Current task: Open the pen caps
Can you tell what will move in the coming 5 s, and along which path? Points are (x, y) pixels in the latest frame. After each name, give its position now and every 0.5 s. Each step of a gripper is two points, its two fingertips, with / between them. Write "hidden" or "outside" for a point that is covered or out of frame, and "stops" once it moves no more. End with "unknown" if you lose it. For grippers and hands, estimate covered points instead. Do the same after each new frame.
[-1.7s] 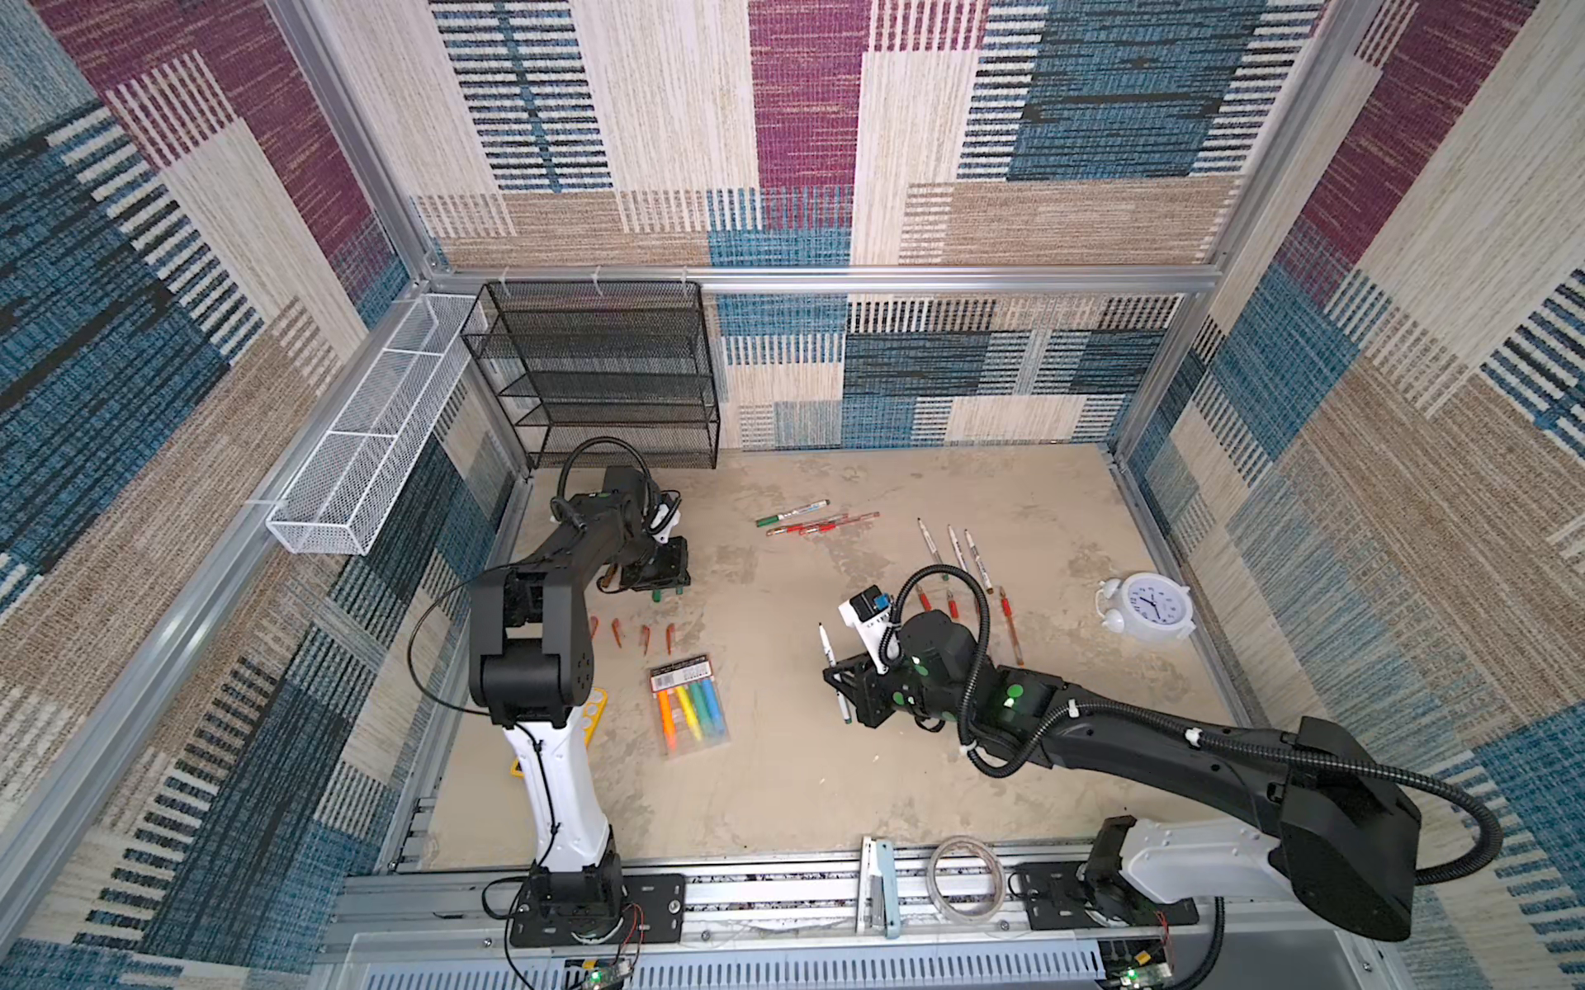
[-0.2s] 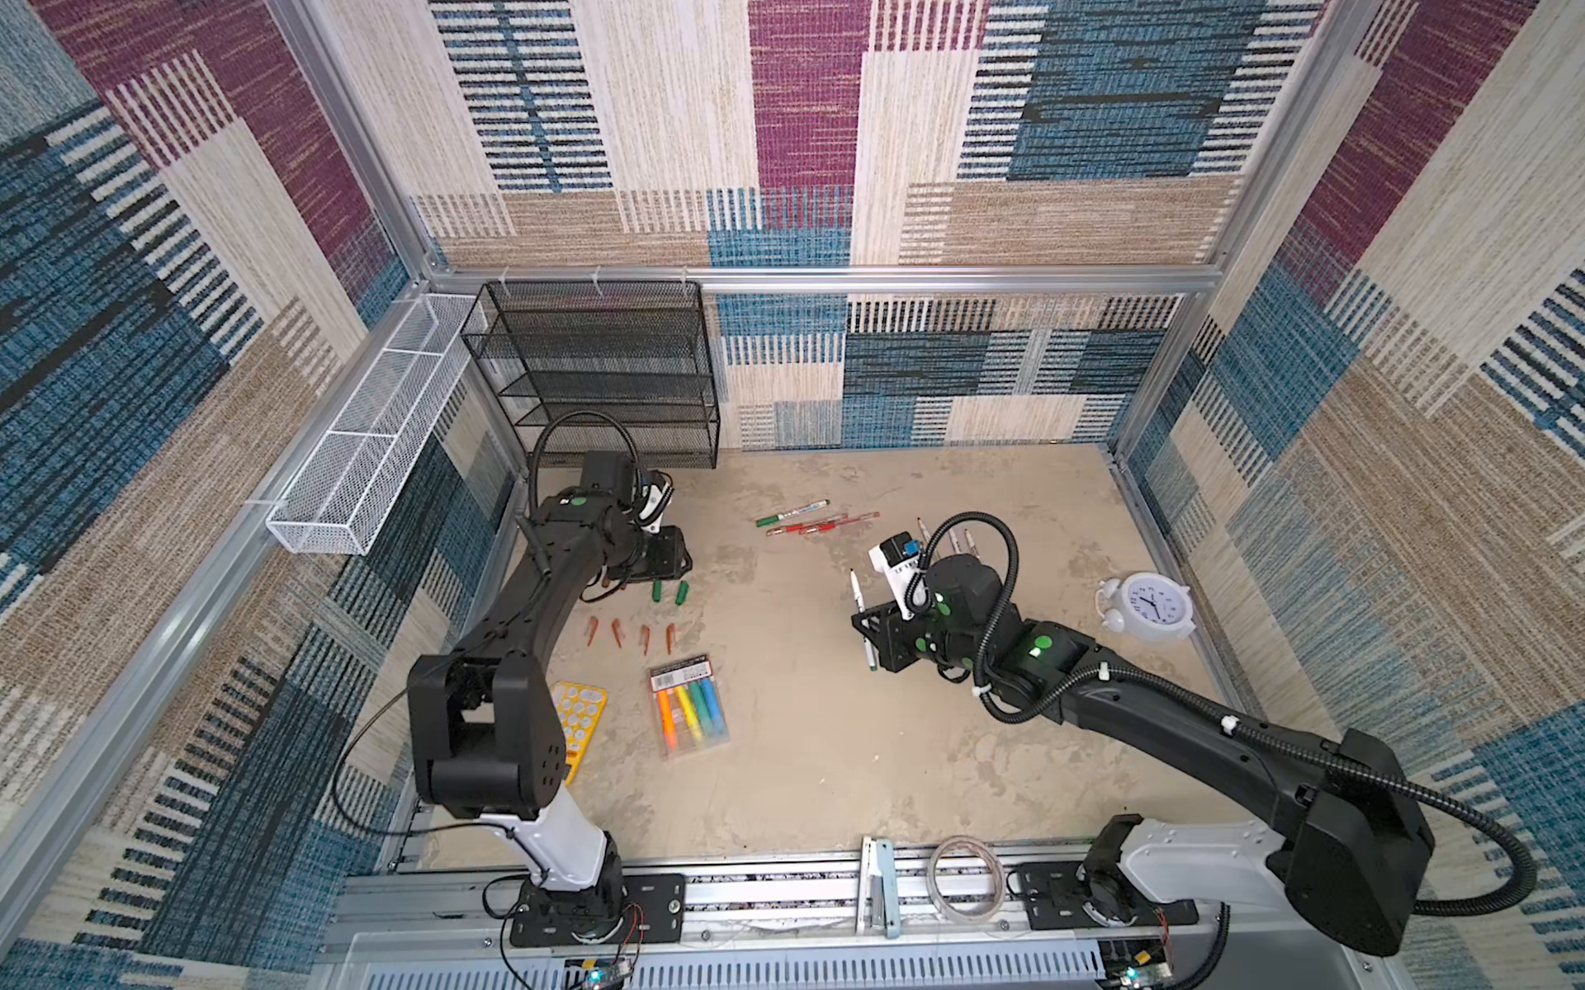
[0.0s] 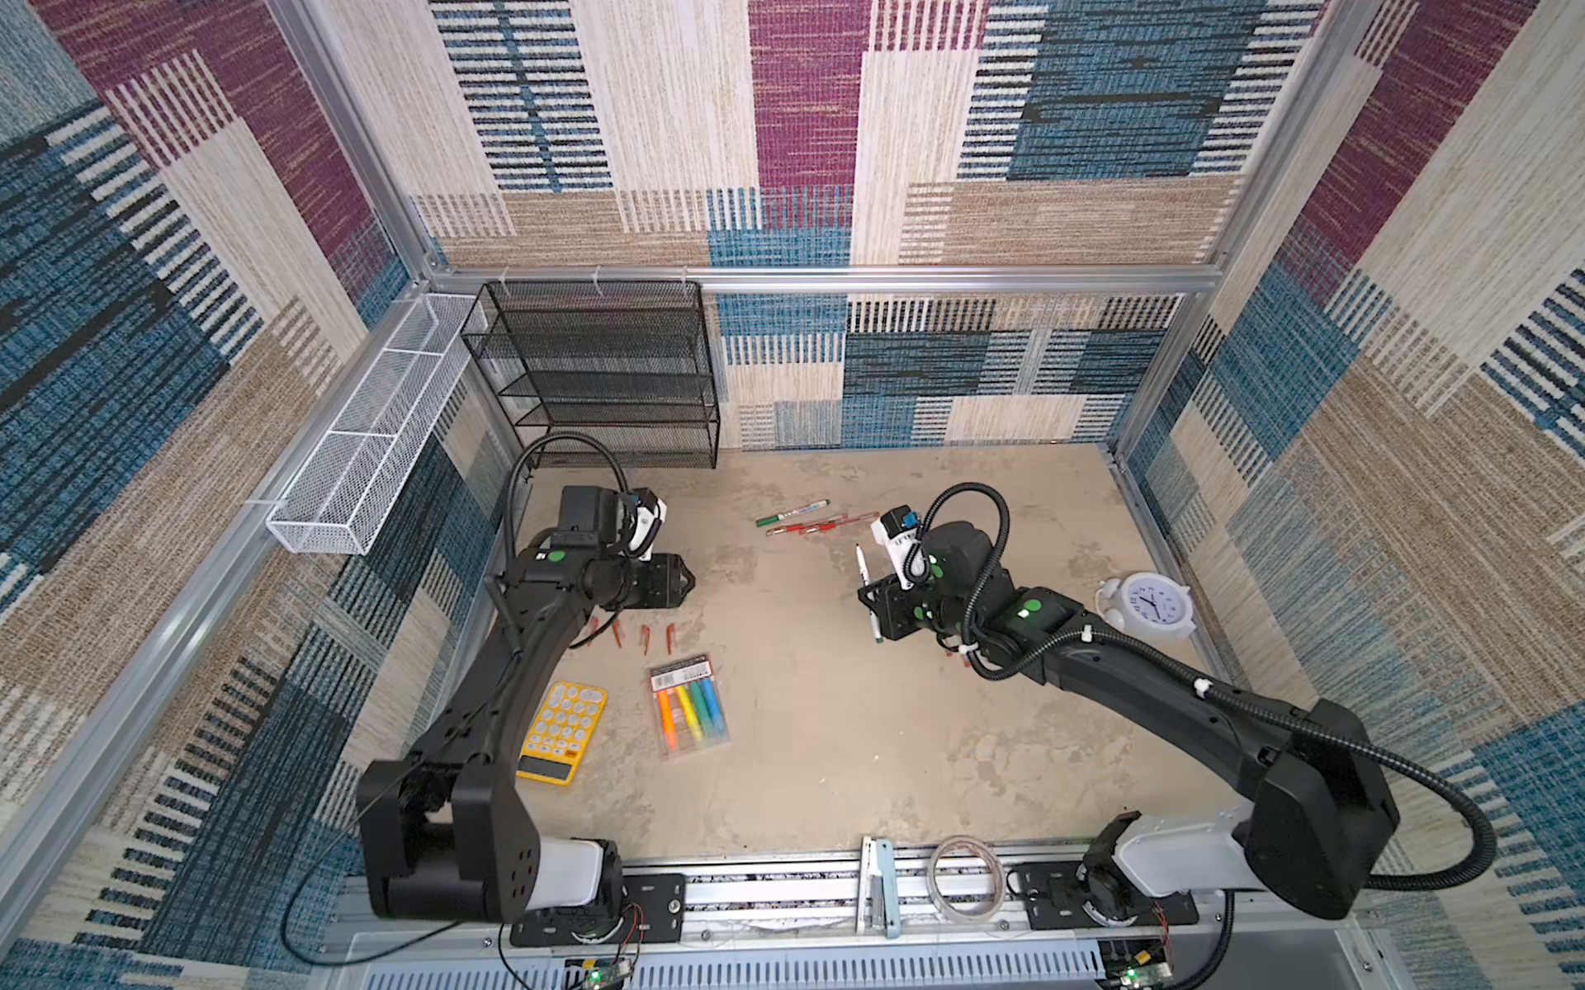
white marker body: (869, 594) (888, 547) (901, 535) stops
red gel pen: (837, 522) (837, 522) (837, 522) (837, 522) (837, 522) (837, 522) (834, 524) (833, 530) (834, 543) (835, 557) (832, 561)
robot's left gripper: (664, 583)/(694, 582) (641, 612)/(688, 620) (629, 610)/(681, 621) stops
robot's right gripper: (861, 593)/(866, 591) (883, 541)/(887, 539) (897, 523)/(901, 522) (905, 544)/(911, 542) (906, 544)/(917, 541) (867, 501)/(889, 496) (838, 500)/(865, 499) (844, 525)/(866, 524) (835, 583)/(857, 578) (827, 543)/(847, 538) (817, 557)/(836, 551)

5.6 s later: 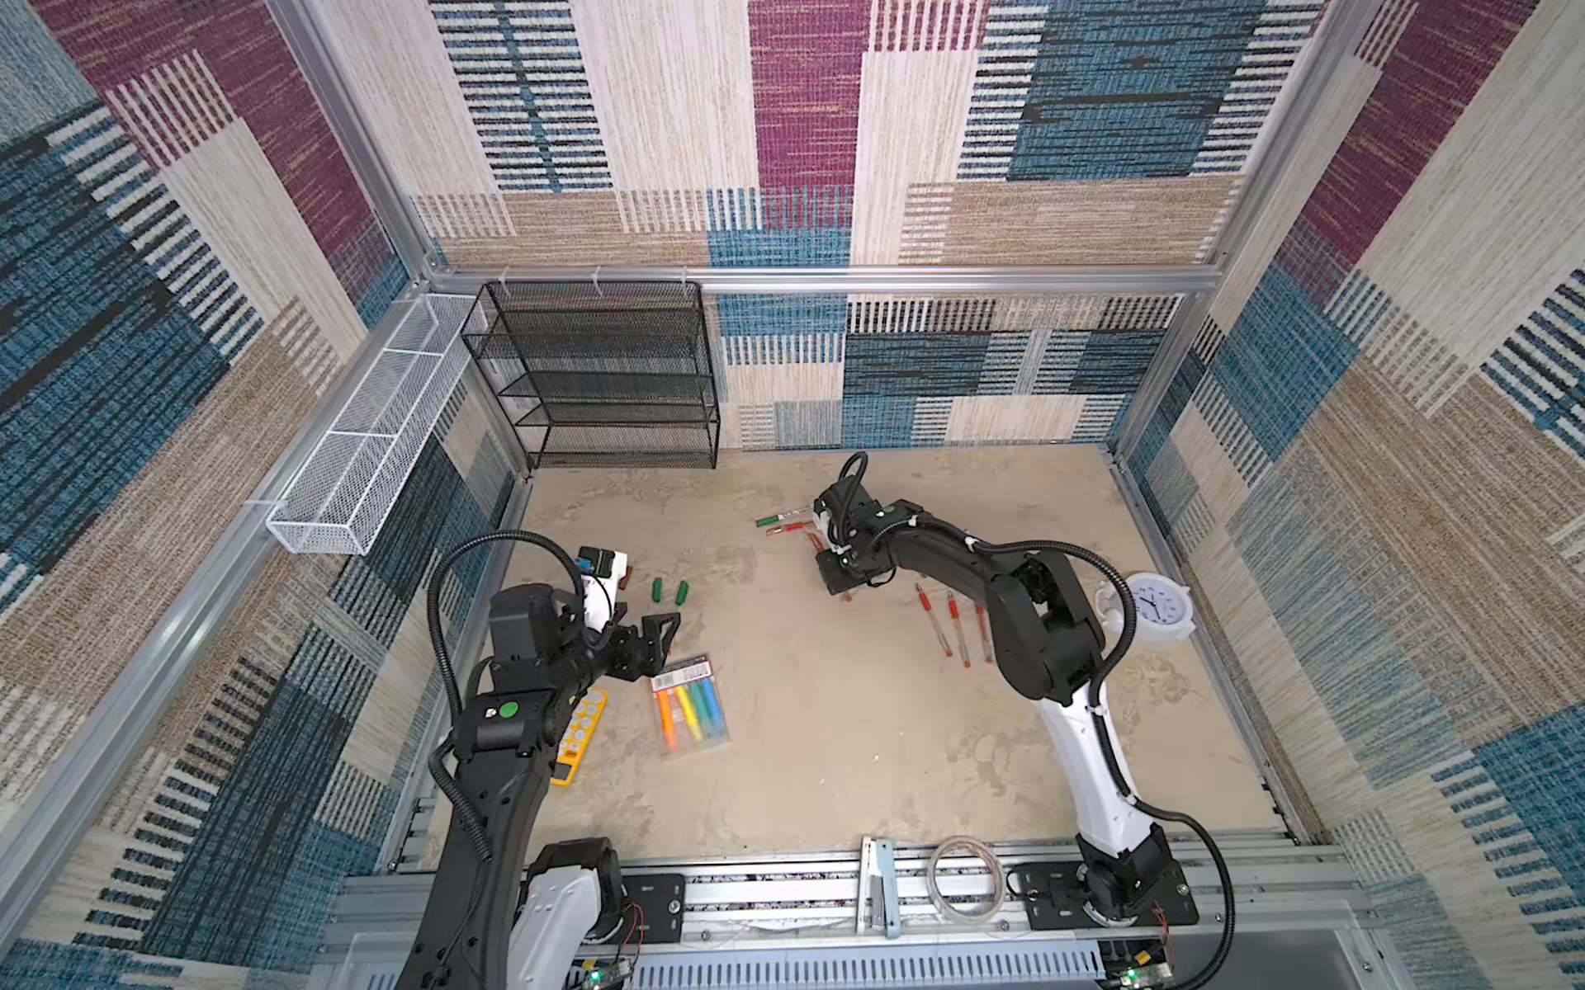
red gel pen: (830, 567) (825, 604) (778, 613) (746, 619) (738, 622) (732, 628) (734, 634) (782, 666) (850, 665) (888, 665) (902, 666)
translucent red pen cap: (812, 540) (807, 574) (759, 579) (727, 581) (718, 582) (713, 588) (716, 593) (710, 574) (710, 581) (705, 594) (701, 596)
robot's left gripper: (626, 607)/(678, 618) (639, 608)/(686, 617) (684, 580)/(718, 580) (718, 562)/(737, 553) (723, 560)/(726, 558) (720, 565)/(723, 564) (720, 571)/(724, 569) (709, 553)/(712, 552) (720, 568)/(724, 567) (712, 586)/(716, 585) (709, 589)/(713, 589)
robot's right gripper: (836, 580)/(837, 580) (828, 617)/(831, 616) (764, 620)/(766, 619) (746, 623)/(748, 621) (738, 626)/(741, 624) (720, 623)/(734, 615) (722, 629)/(725, 626) (772, 679)/(776, 677) (837, 667)/(841, 665) (880, 663)/(884, 662) (889, 664)/(894, 663)

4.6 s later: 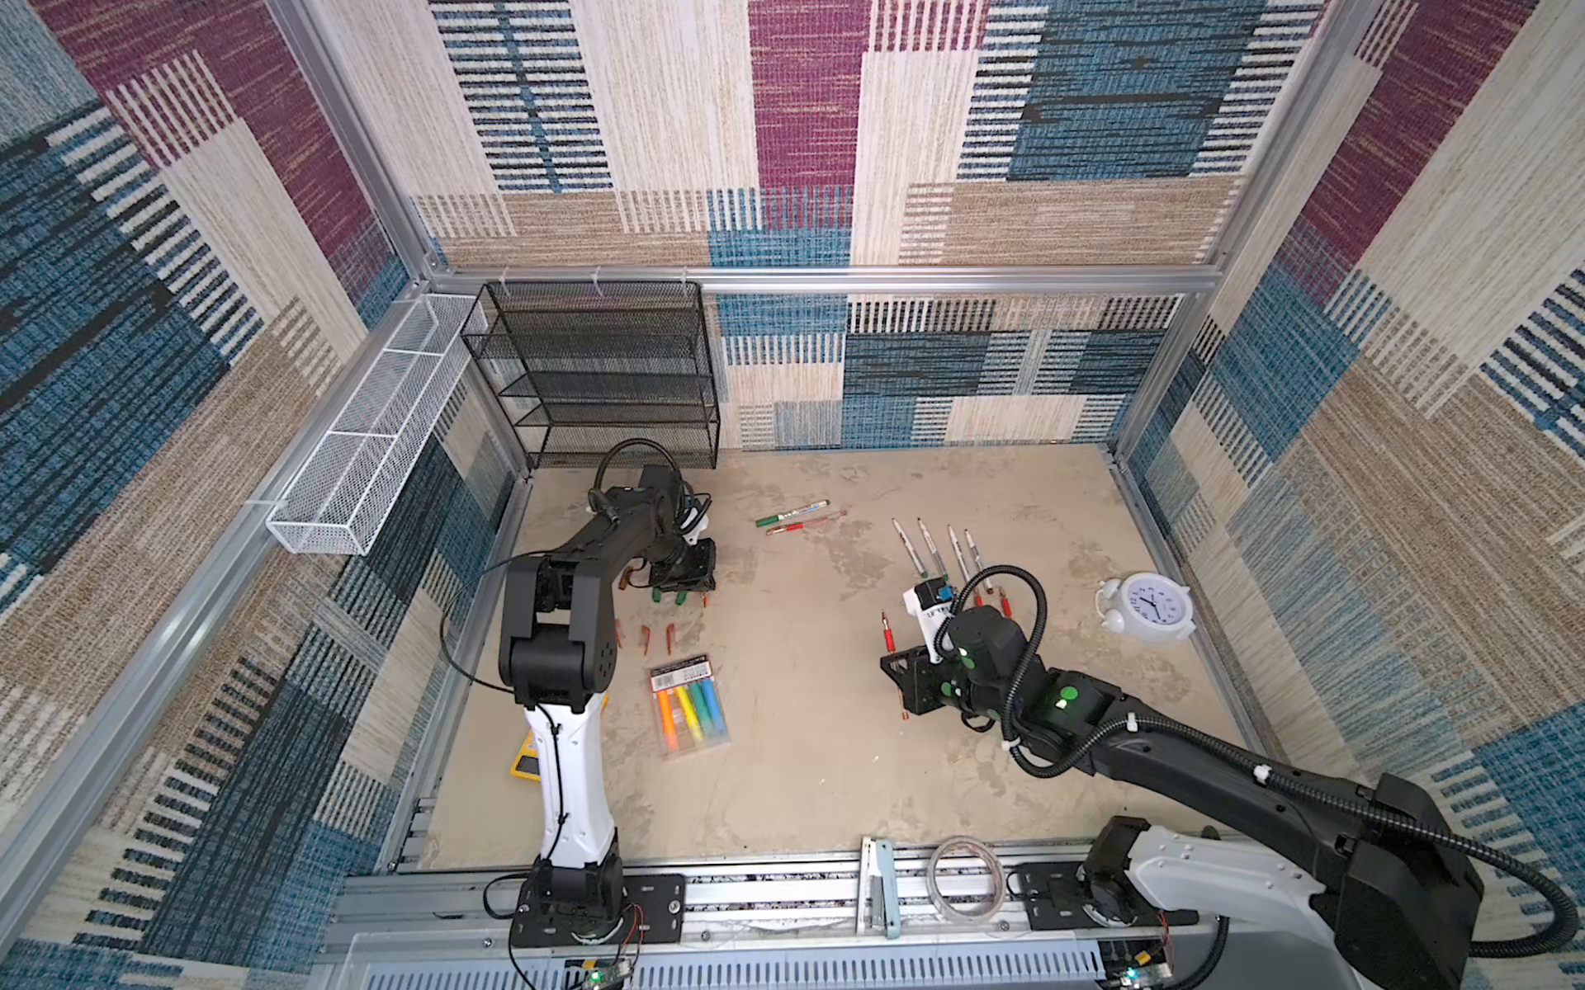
red gel pen: (894, 666) (904, 666) (908, 650) (912, 635) stops
robot's left gripper: (711, 587)/(715, 587) (708, 589)/(714, 589) (701, 585)/(716, 584) (696, 574)/(719, 573) (662, 611)/(699, 617) (632, 607)/(674, 613) stops
robot's right gripper: (882, 664)/(886, 662) (890, 662)/(895, 661) (896, 659)/(900, 657) (899, 639)/(904, 638) (898, 616)/(903, 615) (906, 630)/(912, 629) (902, 628)/(915, 626) (864, 555)/(890, 549) (820, 494)/(850, 487) (811, 505)/(838, 500) (811, 520)/(833, 515)

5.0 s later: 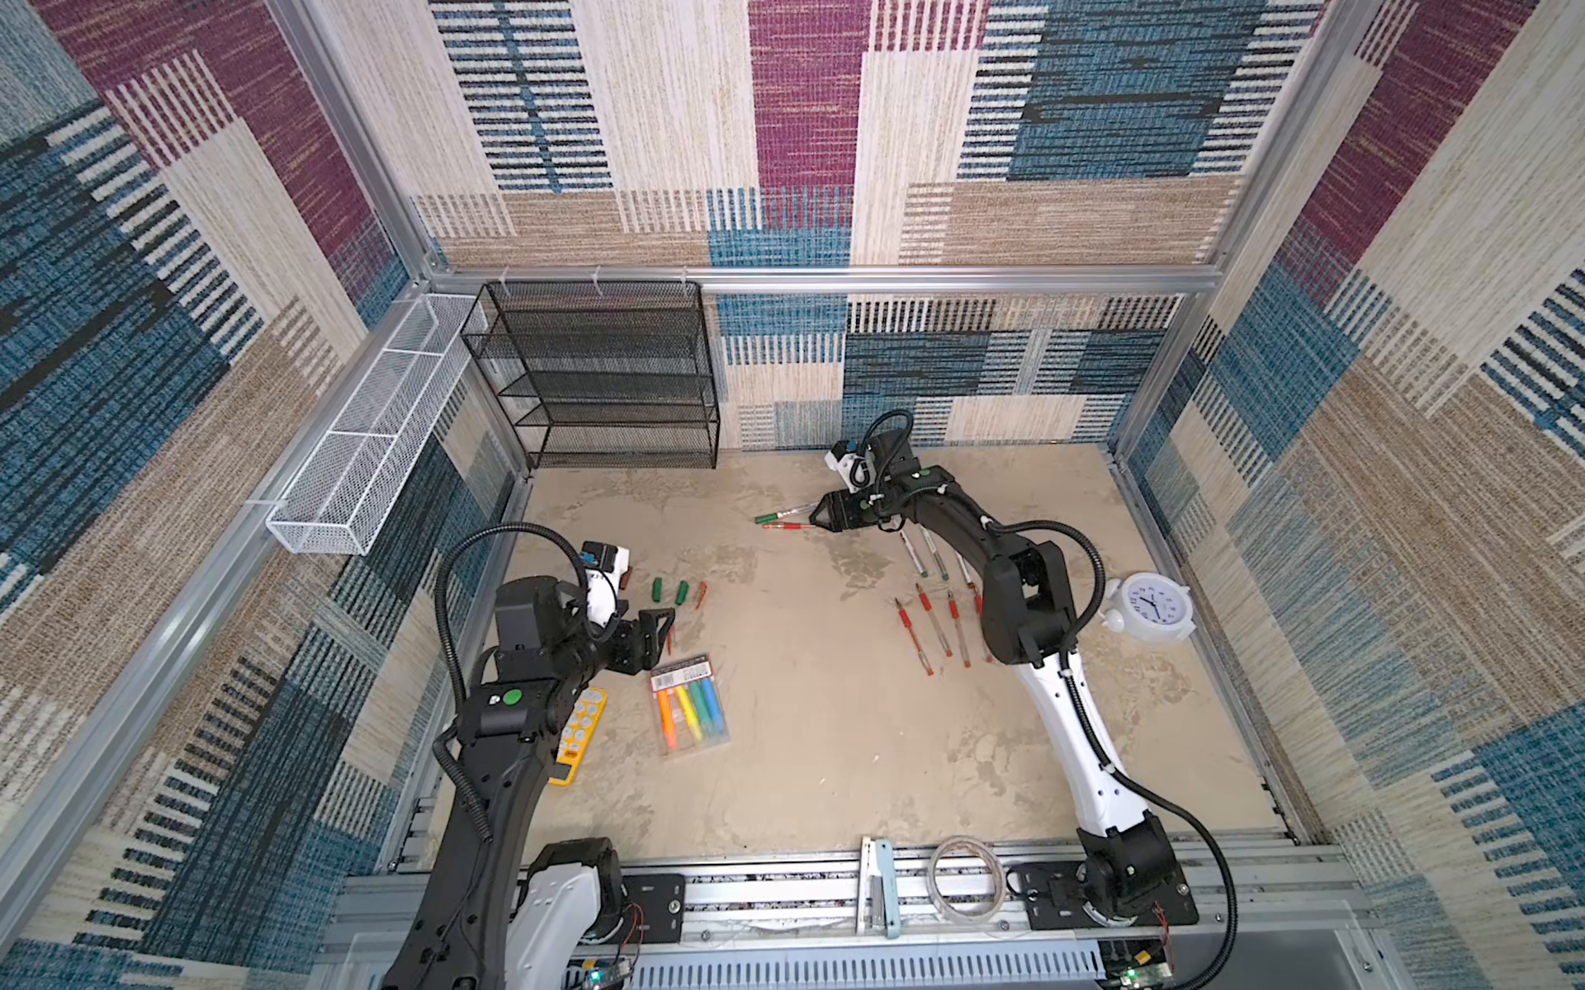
red gel pen: (807, 525) (797, 552) (791, 558) (786, 559) (802, 591) (822, 625) (837, 616) (827, 620) (815, 624) (807, 631) (805, 639)
translucent red pen cap: (778, 527) (774, 533) (772, 535) (770, 535) (783, 563) (800, 591) (820, 572) (812, 572) (797, 577) (792, 587) (790, 599)
robot's left gripper: (627, 605)/(672, 614) (628, 606)/(674, 616) (629, 605)/(674, 614) (628, 603)/(673, 613) (629, 603)/(674, 612) (645, 604)/(685, 610) (698, 581)/(724, 580) (760, 557)/(778, 554) (794, 567)/(805, 566) (800, 574)/(802, 574) (793, 582)/(796, 581)
robot's right gripper: (811, 520)/(833, 515) (794, 577)/(815, 567) (784, 557)/(805, 549) (784, 560)/(795, 556) (803, 600)/(806, 598) (823, 633)/(827, 631) (839, 627)/(842, 626) (834, 626)/(837, 624) (816, 632)/(819, 630) (804, 634)/(813, 630) (800, 635)/(803, 634)

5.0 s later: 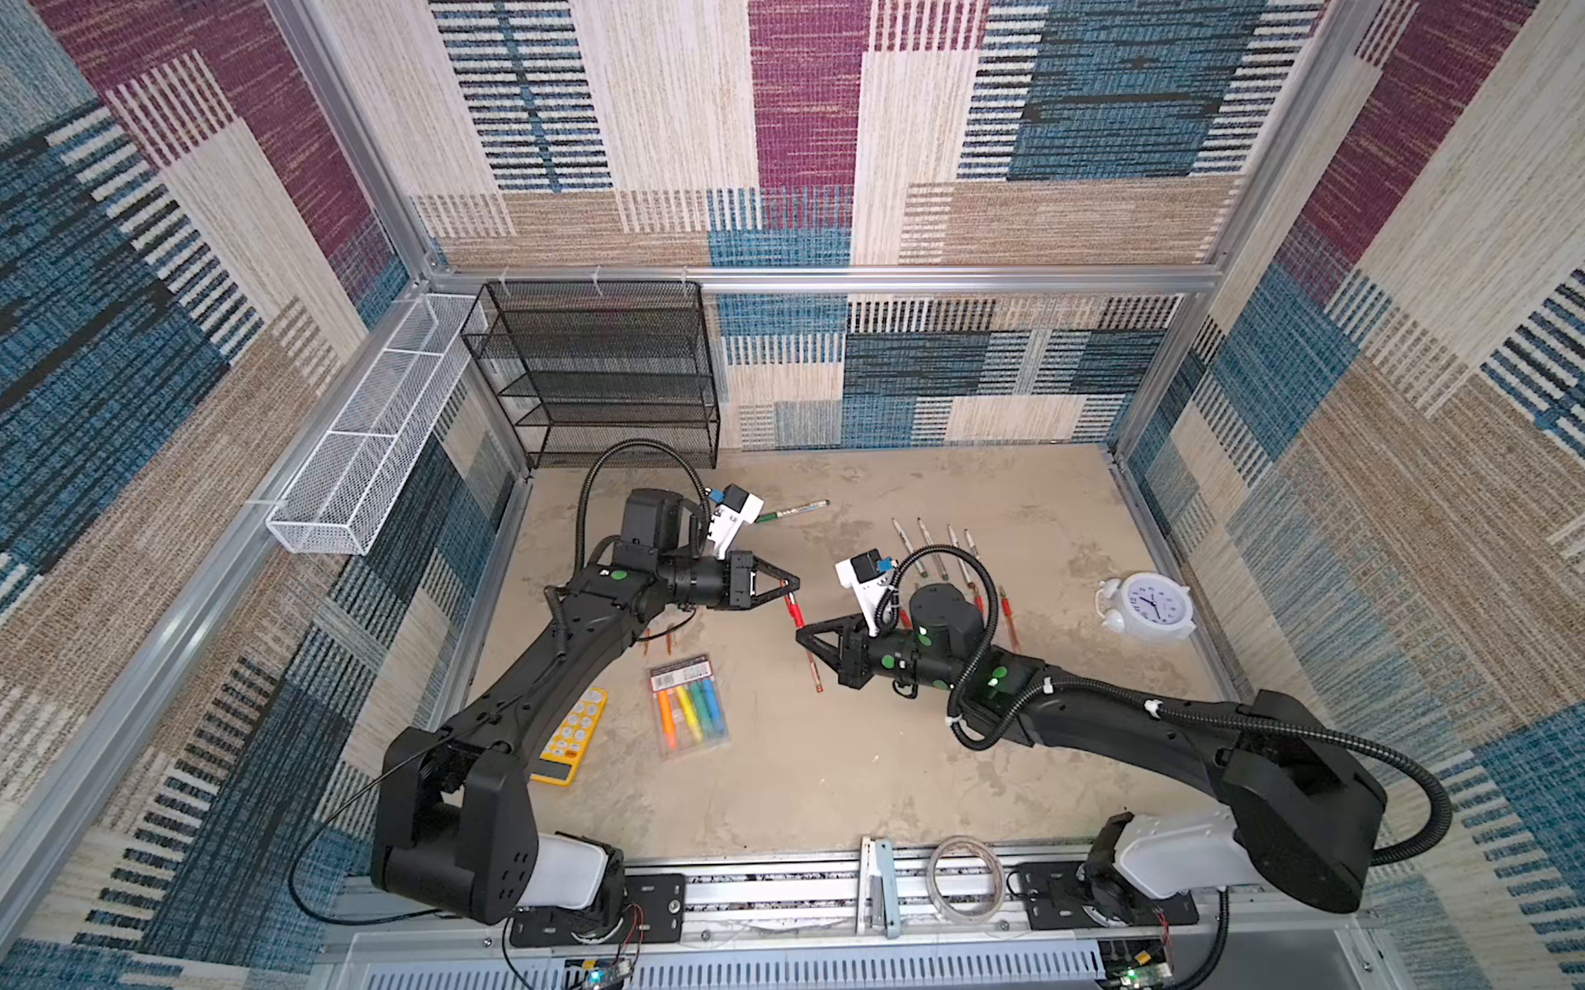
red gel pen: (805, 639) (839, 660) (863, 671) (876, 671) (883, 666) (878, 644) stops
translucent red pen cap: (790, 599) (746, 609) (714, 625) (701, 637) stops
robot's left gripper: (793, 582)/(796, 581) (746, 553)/(749, 553) (714, 619)/(718, 619) (704, 624)/(708, 624) (691, 631)/(704, 631) (678, 611)/(707, 612) (643, 607)/(684, 611) (624, 598)/(667, 599) stops
robot's right gripper: (800, 635)/(803, 634) (839, 687)/(841, 686) (855, 666)/(858, 665) (869, 664)/(872, 663) (877, 663)/(880, 663) (871, 638)/(875, 637) (883, 640)/(887, 639) (877, 637)/(892, 635) (821, 556)/(852, 549) (777, 490)/(812, 481) (776, 497)/(804, 493)

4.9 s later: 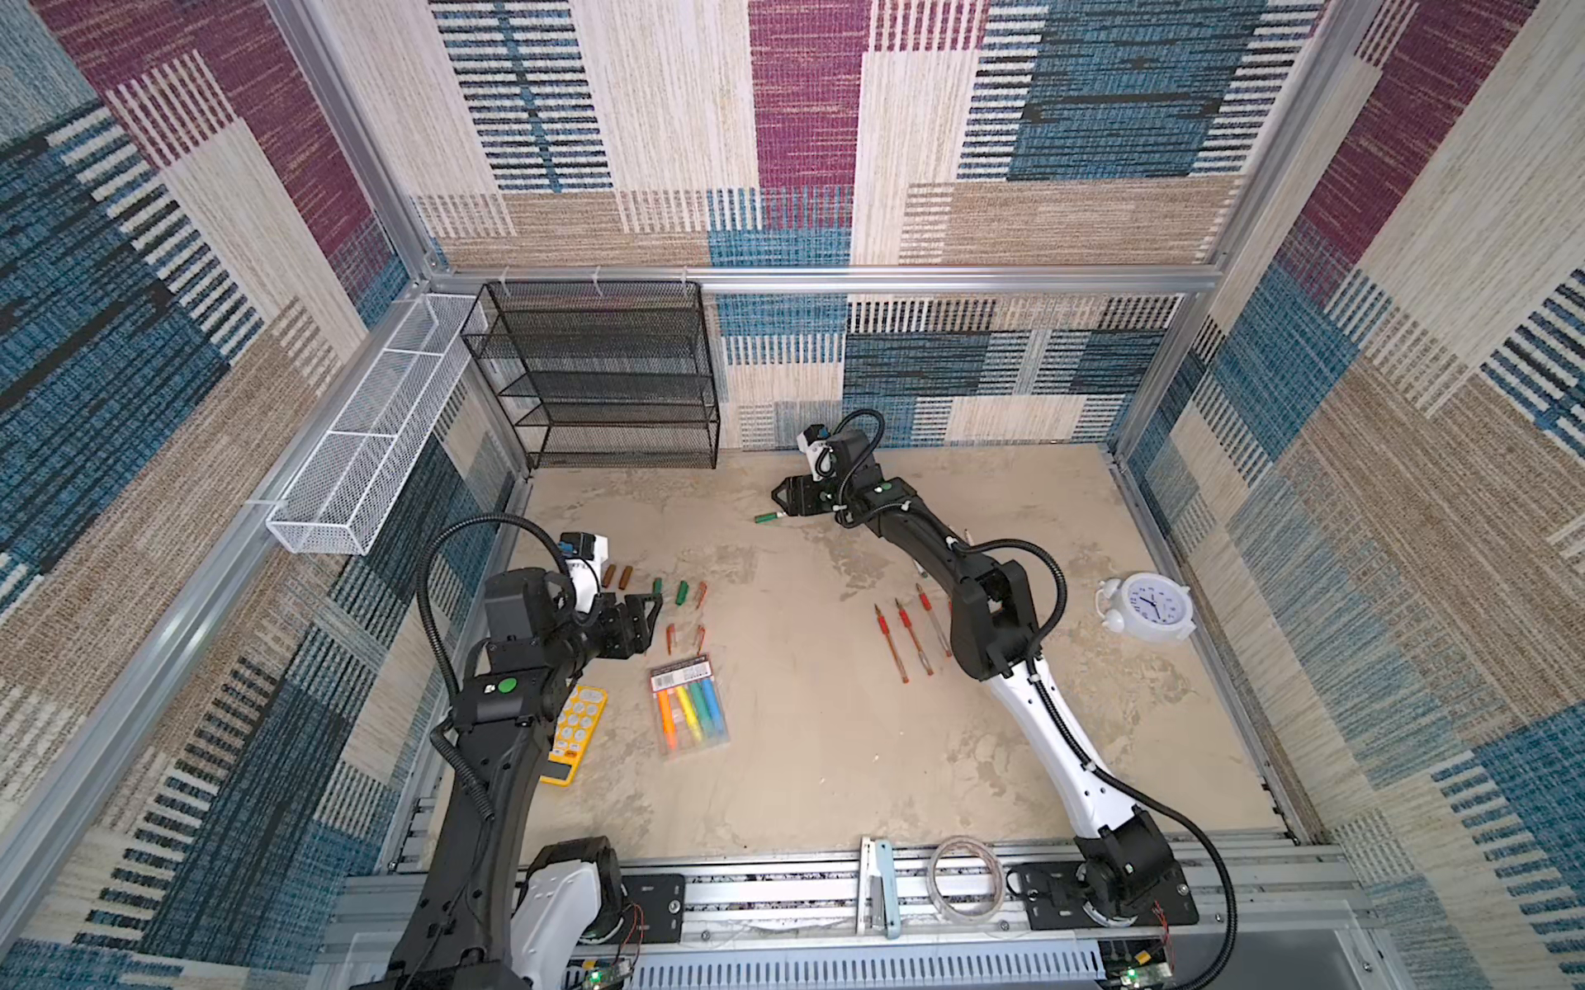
white marker body: (797, 510) (792, 531) (788, 552) (793, 554) (823, 596) (812, 614) (793, 624) (774, 633) (773, 649) (797, 677) (835, 672)
green marker cap: (765, 517) (764, 526) (763, 535) (773, 531) (801, 569) (790, 577) (770, 582) (752, 590) (736, 587) stops
robot's left gripper: (615, 597)/(660, 599) (614, 598)/(659, 599) (615, 598)/(660, 599) (615, 597)/(660, 599) (624, 599)/(667, 601) (673, 608)/(701, 605) (732, 585)/(750, 582) (745, 571)/(746, 570) (740, 577)/(743, 576) (733, 570)/(736, 569) (733, 564)/(737, 562)
robot's right gripper: (775, 492)/(805, 488) (783, 518)/(809, 514) (783, 565)/(805, 556) (792, 558)/(797, 556) (819, 599)/(823, 597) (807, 616)/(811, 615) (772, 619)/(775, 617) (758, 625)/(762, 623) (744, 624)/(756, 617) (757, 640)/(760, 638) (824, 670)/(828, 669)

